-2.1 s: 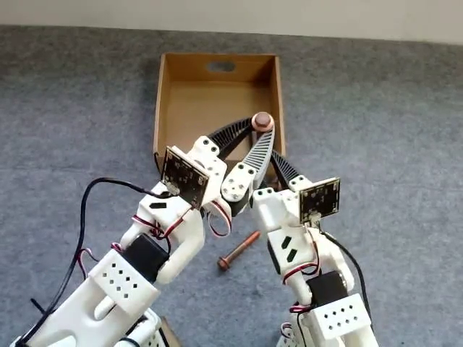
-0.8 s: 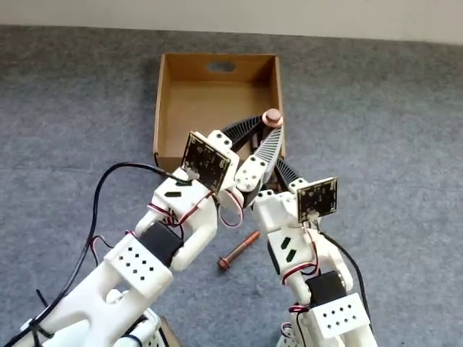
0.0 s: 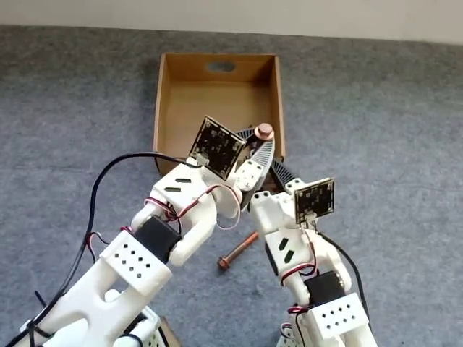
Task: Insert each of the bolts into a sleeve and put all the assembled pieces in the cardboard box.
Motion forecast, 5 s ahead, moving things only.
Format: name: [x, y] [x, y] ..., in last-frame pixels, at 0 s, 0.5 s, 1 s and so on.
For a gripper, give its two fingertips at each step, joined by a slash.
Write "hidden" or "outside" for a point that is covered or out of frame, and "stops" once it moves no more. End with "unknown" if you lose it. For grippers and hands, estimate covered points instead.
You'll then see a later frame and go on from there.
copper bolt: [264, 142] [262, 145] [261, 149] [262, 153] [262, 159] [262, 165] [282, 150] [279, 125] [251, 116] [237, 122] [234, 135]
black sleeve: hidden hidden hidden hidden [262, 165] [262, 166] [282, 151] [280, 124] [258, 113] hidden hidden
left gripper: [258, 130]/[273, 137] [256, 133]/[271, 139] [253, 135]/[270, 143] [250, 138]/[270, 149] [240, 141]/[264, 152] [207, 146]/[228, 152] [156, 161]/[162, 161] [160, 171]/[166, 170] [163, 173]/[170, 172] stops
right gripper: [252, 163]/[270, 158] [251, 164]/[268, 160] [251, 164]/[268, 160] [252, 162]/[270, 157] [252, 161]/[271, 157] [252, 162]/[272, 159] [271, 145]/[292, 144] [268, 120]/[289, 120] [243, 114]/[260, 112] [232, 118]/[246, 117] [228, 130]/[242, 130]

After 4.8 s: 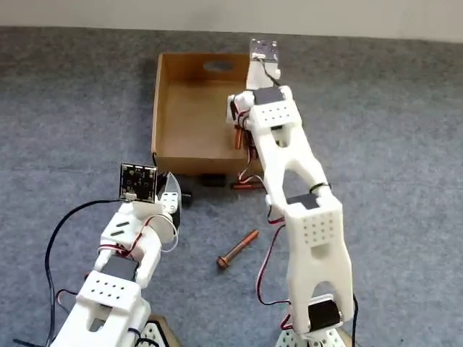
copper bolt: [239, 131] [226, 140] [240, 143] hidden hidden hidden [237, 146] hidden hidden hidden [237, 146]
black sleeve: hidden [226, 137] [240, 138] [238, 140] [237, 143] [236, 144] [237, 144] hidden hidden hidden [237, 144]
left gripper: [163, 173]/[170, 172] [163, 173]/[170, 172] [163, 173]/[170, 172] [163, 173]/[170, 172] [163, 173]/[170, 172] [163, 173]/[170, 172] [163, 173]/[170, 172] [149, 173]/[156, 171] [125, 171]/[131, 170] [101, 170]/[107, 169] [91, 170]/[97, 169]
right gripper: [233, 127]/[247, 126] [220, 136]/[234, 135] [234, 139]/[248, 137] [232, 142]/[246, 140] [229, 144]/[245, 143] [228, 145]/[245, 144] [227, 131]/[246, 130] [220, 133]/[239, 130] [209, 153]/[225, 147] [198, 172]/[212, 164] [187, 197]/[198, 184]

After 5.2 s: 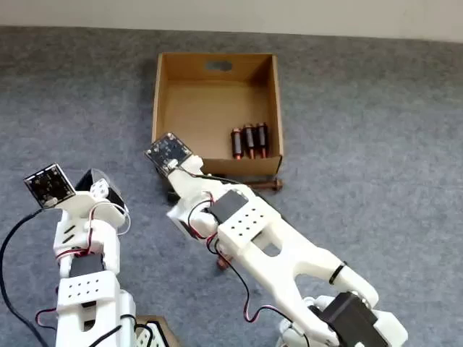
black sleeve: [179, 197] hidden hidden hidden hidden hidden [299, 257] hidden hidden hidden hidden
right gripper: [182, 209]/[192, 194] [174, 206]/[184, 189] [175, 205]/[183, 191] [186, 207]/[194, 196] [239, 225]/[251, 218] [293, 242]/[307, 240] [292, 254]/[307, 251] [292, 257]/[307, 253] [293, 258]/[307, 252] [293, 256]/[307, 250] [292, 250]/[307, 245]

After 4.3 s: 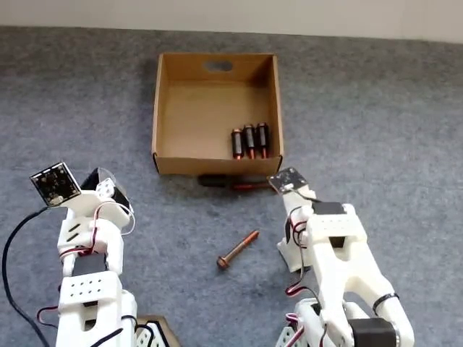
black sleeve: hidden hidden hidden hidden hidden [301, 204] [306, 204] [337, 203] [345, 203] stops
left gripper: [97, 168]/[103, 168] [97, 168]/[103, 168] [97, 168]/[103, 168] [97, 169]/[103, 168] [122, 176]/[128, 175] [170, 195]/[177, 197] [197, 220]/[203, 226] [215, 238]/[223, 250] [220, 245]/[229, 261] [222, 249]/[231, 263] [216, 247]/[221, 257]
right gripper: [293, 258]/[307, 252] [292, 252]/[307, 247] [291, 246]/[306, 242] [291, 240]/[306, 237] [291, 225]/[307, 222] [293, 207]/[309, 206] [295, 206]/[314, 207] [326, 202]/[345, 208] [333, 200]/[352, 208] stops

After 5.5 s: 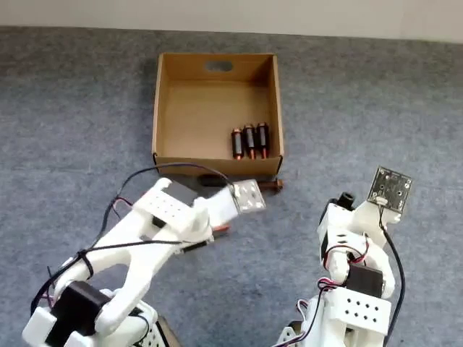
copper bolt: [206, 234] [204, 232] [205, 232] hidden [204, 231] [203, 228] [201, 222] [199, 216] [200, 212] stops
left gripper: [193, 232]/[197, 242] [190, 230]/[196, 241] [194, 234]/[200, 246] [196, 237]/[201, 249] [188, 229]/[195, 239] [185, 225]/[194, 235] [183, 218]/[191, 228] [182, 210]/[188, 220] [178, 205]/[187, 215] [177, 207]/[188, 216] [180, 210]/[190, 218]

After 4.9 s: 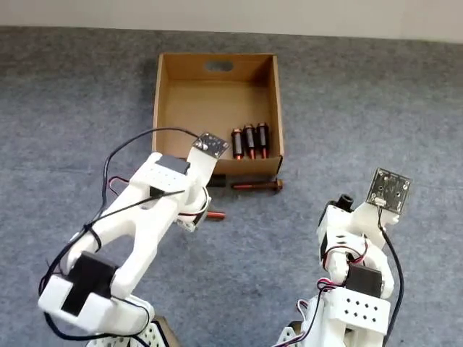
copper bolt: [200, 213] [200, 210] [200, 209] [200, 209] [200, 209] [200, 209] [200, 209] [200, 209] [198, 211] [191, 221] [189, 223]
left gripper: [179, 211]/[190, 219] [181, 204]/[190, 213] [183, 203]/[192, 213] [184, 206]/[195, 208] [184, 209]/[198, 203] [184, 210]/[199, 201] [182, 212]/[199, 201] [180, 213]/[199, 202] [181, 220]/[198, 208] [183, 220]/[196, 216] [182, 220]/[195, 218]

